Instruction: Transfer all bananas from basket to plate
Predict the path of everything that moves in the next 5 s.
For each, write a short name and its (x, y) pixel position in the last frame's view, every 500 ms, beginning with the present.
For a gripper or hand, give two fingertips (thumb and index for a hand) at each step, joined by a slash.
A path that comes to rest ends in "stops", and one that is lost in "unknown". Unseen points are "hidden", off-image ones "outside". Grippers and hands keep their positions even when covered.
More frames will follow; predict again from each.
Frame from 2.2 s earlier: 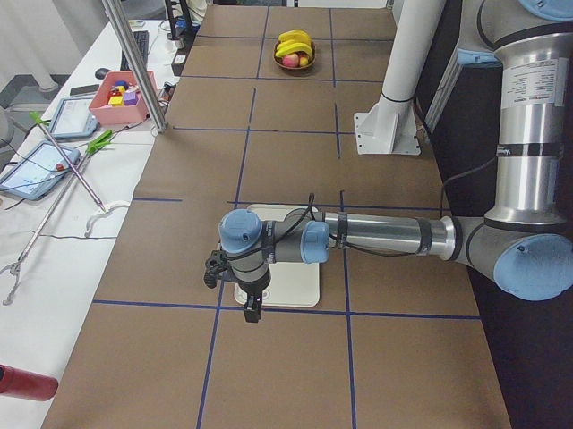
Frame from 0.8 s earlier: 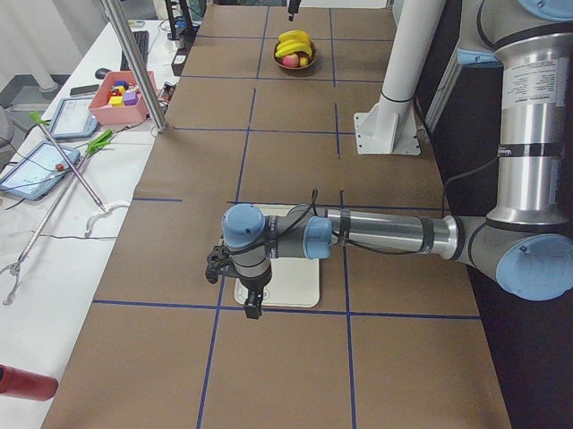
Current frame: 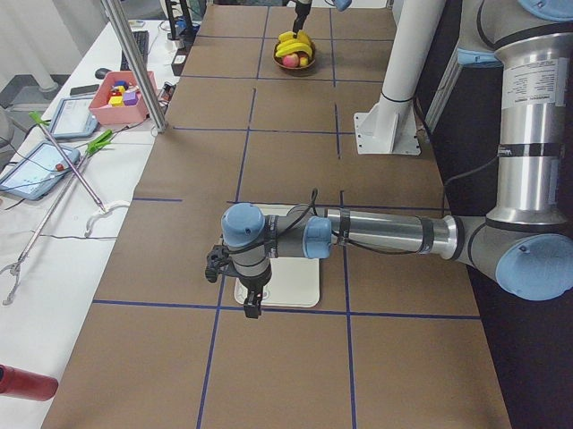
yellow banana: (295, 36) (295, 36) (296, 35) (293, 33) (286, 30) (278, 28) (276, 38) (277, 67) (280, 85) (280, 91) (278, 93)
robot's left gripper: (257, 312)/(264, 281) (257, 312)/(264, 281) (257, 313)/(264, 281) (257, 312)/(264, 281) (256, 304)/(264, 273) (236, 279)/(248, 250) (230, 235)/(239, 209) (250, 177)/(254, 154) (257, 134)/(257, 111) (256, 116)/(251, 93) (266, 106)/(259, 84)
robot's right gripper: (296, 37)/(301, 29) (296, 41)/(301, 33) (297, 41)/(300, 37) (299, 31)/(300, 28) (293, 17)/(291, 14) (283, 20)/(281, 18) (277, 38)/(276, 36) (280, 64)/(279, 64) (283, 85)/(282, 85) (283, 95)/(282, 96) (282, 97)/(282, 98)

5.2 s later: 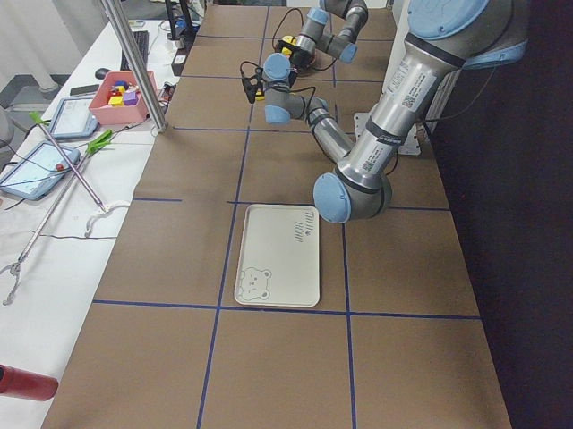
yellow banana: (278, 94) (278, 94) (278, 95) (277, 107) (273, 167) (268, 227) (267, 268) (269, 276) (271, 284) stops
robot's left gripper: (270, 105)/(263, 84) (271, 101)/(266, 88) (270, 99)/(267, 91) (266, 112)/(263, 105) (254, 158)/(251, 151) (254, 222)/(250, 214) (256, 276)/(252, 267) (262, 288)/(257, 276) (258, 273)/(252, 247) (253, 260)/(248, 234) (253, 260)/(248, 233)
robot's right gripper: (282, 97)/(282, 98) (283, 97)/(282, 98) (283, 95)/(282, 96) (277, 81)/(277, 82) (268, 72)/(270, 69) (268, 67)/(268, 61) (267, 57)/(268, 52) (268, 56)/(269, 50) (283, 47)/(281, 40) (297, 40)/(293, 33) (305, 47)/(301, 40)

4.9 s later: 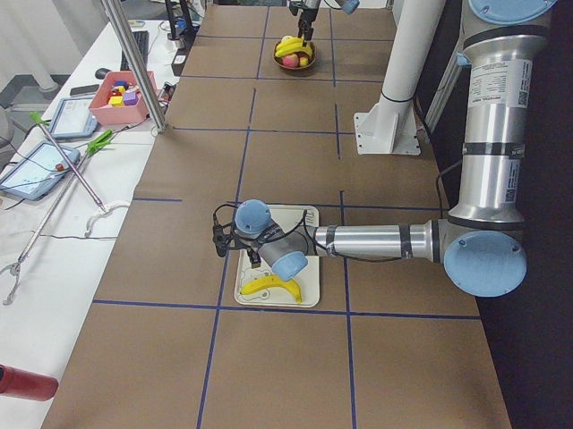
yellow banana: (295, 49) (294, 49) (293, 49) (293, 49) (293, 50) (284, 49) (274, 50) (264, 75) (260, 88) (259, 92) (261, 93)
robot's left gripper: (253, 260)/(248, 233) (253, 260)/(248, 233) (253, 260)/(248, 234) (253, 261)/(248, 234) (253, 260)/(248, 234) (250, 250)/(248, 223) (237, 217)/(238, 191) (242, 168)/(239, 144) (252, 126)/(247, 103) (262, 105)/(257, 83) (264, 101)/(259, 82)
robot's right gripper: (304, 46)/(300, 38) (309, 51)/(305, 44) (309, 54)/(305, 47) (308, 53)/(305, 50) (307, 50)/(305, 47) (303, 45)/(301, 42) (289, 52)/(287, 50) (279, 76)/(278, 74) (273, 96)/(272, 95) (274, 101)/(274, 99) (276, 101)/(275, 100)

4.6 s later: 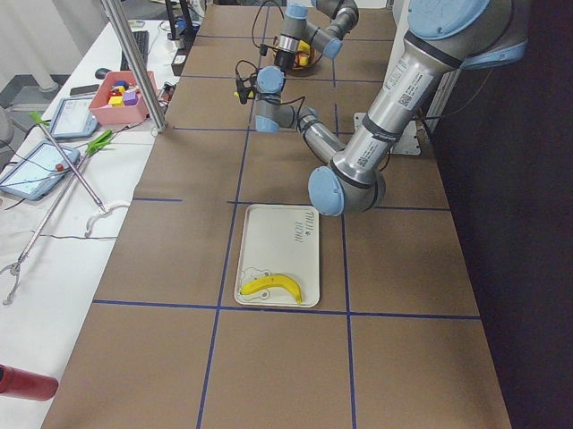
yellow banana: (259, 93) (262, 93) (265, 93) (265, 121) (263, 159) (264, 203) (269, 265) stops
robot's left gripper: (263, 103)/(259, 81) (263, 100)/(259, 85) (260, 97)/(257, 88) (257, 105)/(255, 97) (249, 143)/(246, 135) (253, 214)/(250, 206) (259, 264)/(256, 255) (256, 275)/(250, 254) (241, 256)/(235, 229) (238, 251)/(233, 224) (238, 249)/(233, 222)
robot's right gripper: (275, 101)/(274, 100) (276, 101)/(275, 99) (277, 99)/(276, 98) (279, 87)/(277, 84) (272, 72)/(272, 68) (273, 64)/(271, 55) (276, 53)/(272, 44) (279, 51)/(274, 41) (290, 44)/(285, 35) (300, 41)/(295, 33) (300, 41)/(298, 36)

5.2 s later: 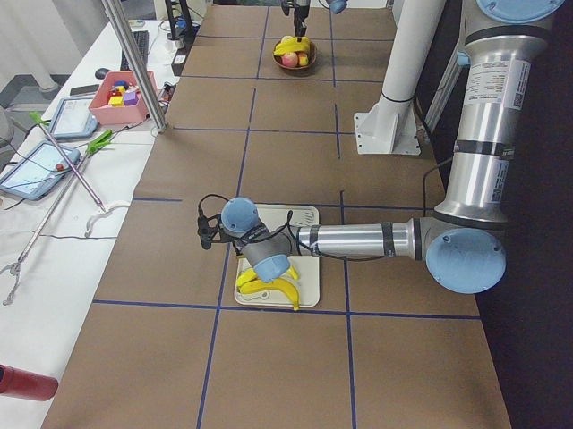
yellow banana: (293, 44) (293, 44) (293, 44) (293, 44) (293, 44) (293, 43) (294, 42) (287, 39) (278, 35) (271, 38) (268, 58)
robot's left gripper: (238, 249)/(233, 222) (238, 248)/(233, 221) (238, 248)/(234, 221) (239, 248)/(234, 221) (240, 249)/(235, 222) (240, 249)/(235, 222) (240, 249)/(235, 222) (238, 247)/(234, 220) (236, 242)/(232, 215) (232, 212)/(232, 186) (239, 168)/(238, 144)
robot's right gripper: (300, 42)/(297, 37) (300, 44)/(297, 39) (300, 44)/(297, 39) (300, 45)/(298, 40) (301, 46)/(298, 40) (301, 46)/(299, 42) (301, 43)/(299, 39) (295, 30)/(293, 27) (285, 27)/(282, 22) (278, 42)/(276, 38) (273, 63)/(271, 60)

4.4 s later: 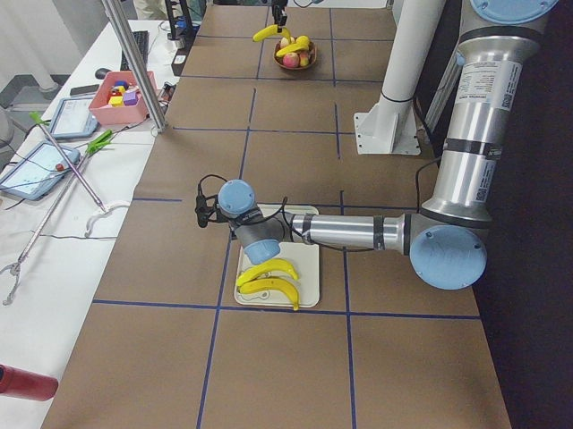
yellow banana: (272, 32) (269, 52) (265, 72) (262, 92) (261, 94) (261, 94) (259, 107) (256, 126) (253, 145) (255, 172) (260, 205)
person's hand: outside outside outside (151, 4)/(148, 8) (147, 8)/(143, 12) (143, 12)/(139, 17) (131, 16)/(127, 22) (116, 21)/(112, 27) (101, 26)/(98, 32) (90, 27)/(86, 34) (80, 27)/(76, 33)
robot's left gripper: (233, 225)/(232, 198) (235, 182)/(236, 157) (249, 141)/(245, 118) (254, 116)/(249, 94) (256, 107)/(251, 85) (256, 104)/(249, 87) (253, 101)/(250, 93) (253, 104)/(250, 96) (247, 134)/(244, 126) (242, 175)/(239, 166) (247, 223)/(244, 215)
robot's right gripper: (280, 35)/(277, 32) (274, 56)/(273, 52) (268, 83)/(267, 80) (268, 95)/(267, 93) (269, 98)/(268, 96) (270, 98)/(269, 96) (270, 98)/(269, 96) (270, 94)/(269, 90) (263, 84)/(264, 79) (258, 70)/(259, 65) (258, 62)/(258, 56)

